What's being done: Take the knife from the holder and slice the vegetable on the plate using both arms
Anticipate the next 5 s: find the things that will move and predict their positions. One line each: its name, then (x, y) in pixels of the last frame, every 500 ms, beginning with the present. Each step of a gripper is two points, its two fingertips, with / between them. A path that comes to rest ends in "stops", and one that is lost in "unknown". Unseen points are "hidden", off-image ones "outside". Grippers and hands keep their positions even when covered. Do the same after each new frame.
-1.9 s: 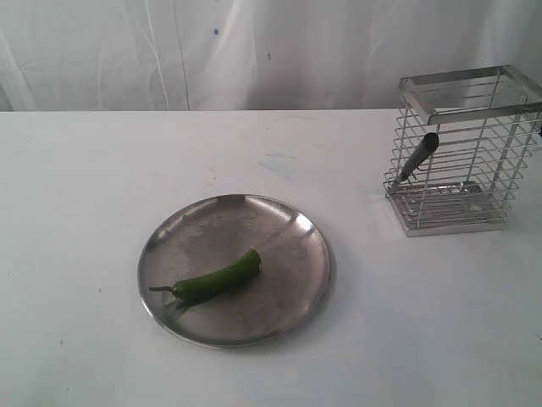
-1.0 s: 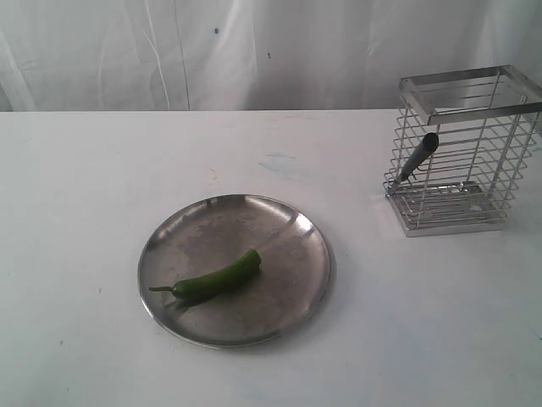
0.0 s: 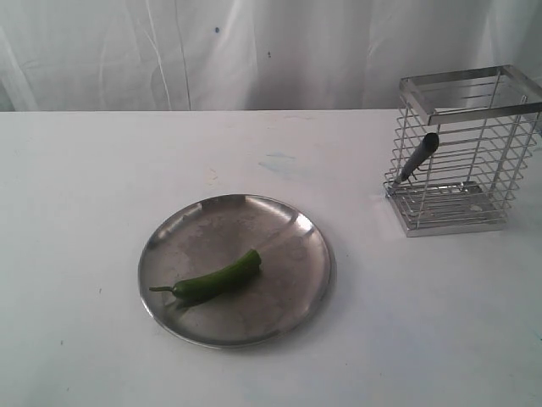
black-handled knife: (413, 163) (413, 163) (413, 163) (413, 163) (413, 163) (413, 163) (411, 165) (429, 167) (456, 147) (441, 138) (415, 166)
wire knife holder: (462, 151) (462, 151) (462, 151) (462, 151) (462, 151) (462, 151) (456, 149) (444, 151) (447, 151) stops
robot's right gripper: outside outside (508, 265)/(508, 265) (435, 215)/(482, 214) (403, 141)/(447, 148) (399, 151)/(434, 156) (407, 153)/(428, 155) (436, 143)/(454, 143) (482, 113)/(502, 112) (507, 83)/(529, 84) (504, 87)/(523, 90)

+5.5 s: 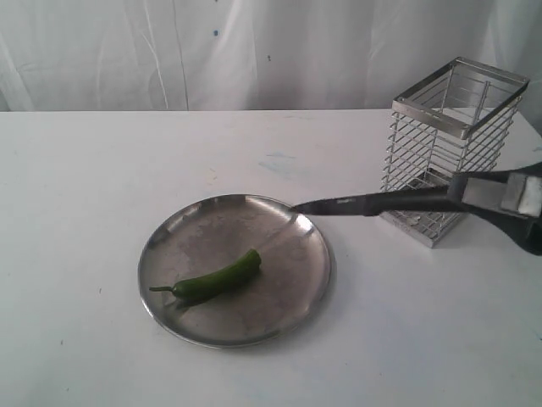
black-handled knife: (389, 202) (354, 248) (362, 267) (399, 236) (361, 198) (330, 200) (336, 241) (320, 221) (326, 154) (282, 153) (284, 212)
robot's right gripper: (449, 196)/(465, 201) (432, 252)/(444, 260) (429, 282)/(440, 289) (485, 247)/(491, 264) (416, 152)/(424, 164) (359, 220)/(371, 207) (354, 220)/(368, 206) (345, 209)/(361, 210) (376, 160)/(389, 171) (318, 175)/(326, 185) (328, 234)/(336, 243)

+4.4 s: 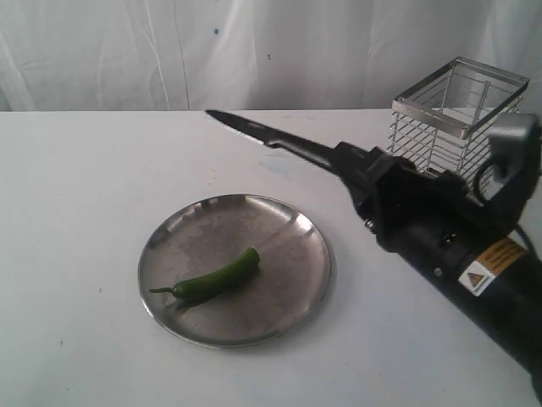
black-handled knife: (283, 141) (278, 204) (311, 243) (290, 258) (289, 279) (289, 283) stops
robot's right gripper: (332, 155)/(340, 166) (321, 218)/(329, 227) (354, 256)/(363, 265) (325, 272)/(334, 281) (319, 288)/(343, 310) (344, 305)/(364, 311) (426, 378)/(426, 378) (408, 353)/(408, 353) (357, 278)/(357, 278) (347, 284)/(347, 284) (318, 315)/(345, 321)

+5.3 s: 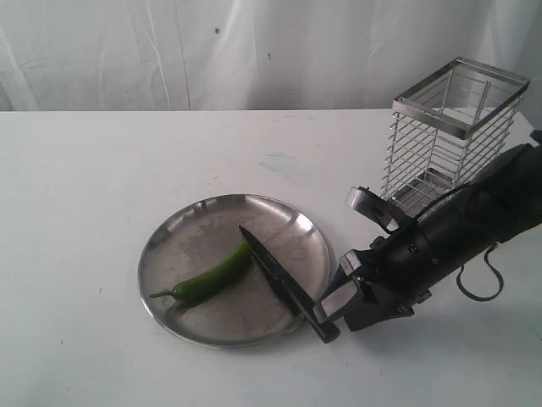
black-handled knife: (288, 284) (287, 284) (288, 281) (289, 279) (295, 269) (313, 241) (316, 225) (319, 209) (319, 204) (315, 201) (317, 192)
robot's right gripper: (313, 318)/(341, 326) (298, 321)/(324, 331) (286, 333)/(313, 340) (299, 329)/(310, 333) (302, 317)/(312, 320) (335, 286)/(347, 285) (344, 272)/(357, 267) (346, 266)/(359, 262) (346, 262)/(359, 258) (339, 259)/(352, 256) (336, 252)/(350, 249)

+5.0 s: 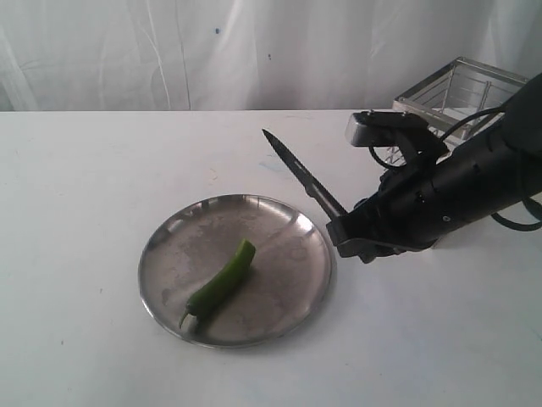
black-handled knife: (317, 192) (317, 197) (318, 211) (319, 207) (319, 203) (319, 204) (319, 205) (319, 206) (295, 206) (269, 216) (264, 240)
green pepper: (220, 283) (220, 283) (220, 283) (223, 286) (226, 279) (226, 257) (214, 262) (199, 259) (195, 256) stops
robot's left gripper: outside (148, 253)/(151, 255) (116, 223)/(118, 226) (207, 275)/(221, 299) (197, 286)/(205, 312) (211, 244)/(211, 271) (177, 248)/(180, 274) (176, 244)/(182, 281) (179, 211)/(191, 240) (127, 135)/(130, 136) (187, 149)/(189, 149)
robot's right gripper: (336, 251)/(350, 249) (337, 251)/(350, 249) (338, 266)/(351, 263) (339, 262)/(352, 259) (338, 259)/(351, 257) (337, 259)/(350, 257) (337, 261)/(351, 259) (338, 261)/(351, 259) (338, 264)/(351, 261) (294, 263)/(307, 257) (290, 283)/(303, 277)

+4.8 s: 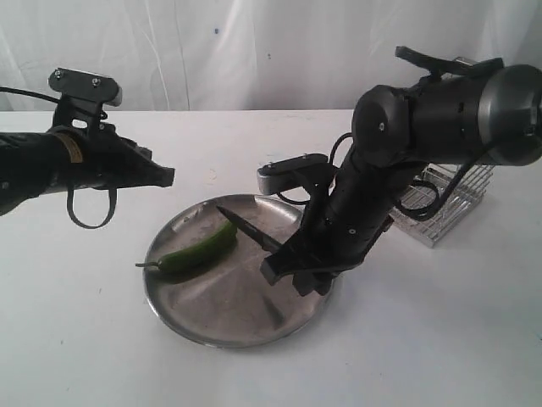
black-handled knife: (267, 242) (261, 237) (263, 238) (263, 238) (263, 238) (263, 242) (261, 248) (258, 253) stops
robot's left gripper: (149, 159)/(151, 159) (216, 158)/(218, 157) (221, 175)/(222, 175) (220, 174)/(221, 174) (230, 165)/(231, 164) (231, 199)/(233, 198) (218, 219)/(220, 218) (224, 216)/(226, 216) (238, 210)/(240, 210) (238, 226)/(240, 226) (238, 217)/(240, 217)
robot's right gripper: (297, 293)/(310, 287) (298, 284)/(308, 275) (302, 283)/(312, 274) (302, 286)/(312, 276) (302, 286)/(312, 276) (302, 286)/(312, 277) (302, 289)/(312, 280) (304, 300)/(314, 291) (300, 304)/(311, 296) stops

